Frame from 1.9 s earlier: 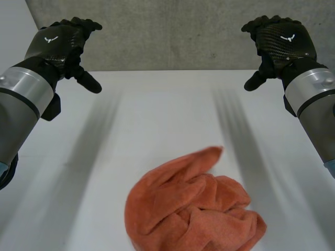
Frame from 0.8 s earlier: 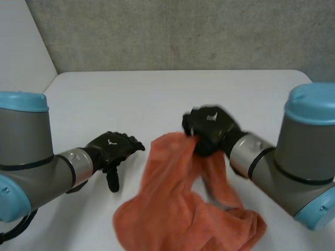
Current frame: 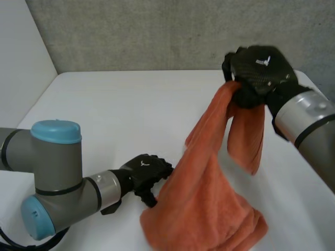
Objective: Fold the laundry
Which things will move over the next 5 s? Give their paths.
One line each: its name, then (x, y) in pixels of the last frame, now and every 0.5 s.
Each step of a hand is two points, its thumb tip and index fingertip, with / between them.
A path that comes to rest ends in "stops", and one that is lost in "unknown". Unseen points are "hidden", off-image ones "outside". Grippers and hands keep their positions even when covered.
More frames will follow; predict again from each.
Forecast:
orange towel: (208, 186) (202, 58) (210, 153) (212, 173) (212, 174) (217, 172) (224, 171) (230, 168) (225, 141) (192, 40) (184, 81)
left hand: (154, 204)/(172, 171) (131, 13)/(128, 5) (144, 138)/(150, 124) (146, 172)/(153, 157) (141, 168)/(147, 155) (141, 160)/(147, 147) (142, 153)/(150, 138) (145, 147)/(152, 133) (136, 113)/(140, 105) (100, 12)/(100, 10) (100, 67)/(101, 60)
right hand: (236, 96)/(228, 80) outside (267, 186)/(229, 147) (227, 161)/(205, 134) (210, 157)/(198, 142) (231, 147)/(222, 136) (259, 134)/(254, 124) (282, 121)/(279, 113) (285, 121)/(283, 113) outside outside

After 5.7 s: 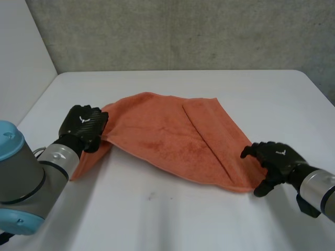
left hand: (98, 143)/(104, 130) (98, 143)/(102, 131) (96, 142)/(101, 130) (94, 142)/(99, 130) (94, 142)/(98, 131) (88, 168)/(99, 137) (85, 182)/(98, 146) (86, 185)/(98, 150) (88, 179)/(97, 150) (88, 173)/(96, 148) (91, 174)/(99, 149)
right hand: (258, 193)/(242, 156) (255, 190)/(245, 164) (254, 187)/(247, 166) (253, 186)/(245, 167) (253, 169)/(248, 157) (274, 143)/(270, 134) (285, 139)/(282, 130) (288, 141)/(286, 132) (287, 142)/(285, 133) stops

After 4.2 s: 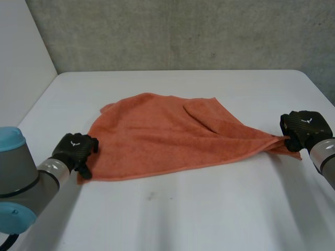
orange towel: (170, 138) (170, 138) (170, 138) (171, 135) (174, 143) (178, 153) (172, 113) (171, 110) (176, 143) (179, 141) (181, 136)
left hand: (88, 176)/(96, 150) (88, 171)/(97, 147) (93, 178)/(101, 153) (93, 163)/(98, 150) (83, 162)/(89, 150) (71, 165)/(80, 152) (71, 126)/(77, 115) (69, 127)/(73, 116) (68, 154)/(75, 141) (79, 135)/(89, 113) (89, 133)/(103, 97)
right hand: (287, 143)/(285, 134) (287, 144)/(285, 135) (287, 144)/(285, 135) (287, 145)/(284, 135) (290, 155)/(282, 145) (293, 168)/(280, 157) (277, 130)/(268, 119) (274, 132)/(265, 120) (281, 156)/(268, 143) (269, 129)/(257, 108) (268, 131)/(256, 97)

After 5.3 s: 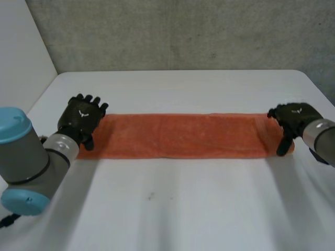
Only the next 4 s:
orange towel: (183, 136) (183, 136) (225, 144) (175, 144) (175, 144) (176, 144) (174, 142) (151, 144) (152, 148)
left hand: (90, 147)/(106, 106) (95, 156)/(106, 112) (95, 158)/(107, 115) (92, 156)/(104, 113) (98, 159)/(110, 116) (98, 160)/(111, 116) (98, 161)/(111, 117) (95, 150)/(105, 105) (140, 168)/(143, 130)
right hand: (281, 153)/(269, 115) (285, 150)/(281, 137) outside (153, 172)/(124, 139) (224, 167)/(211, 142) (238, 168)/(231, 145) (229, 139)/(225, 126) (144, 176)/(120, 140) (175, 162)/(169, 127)

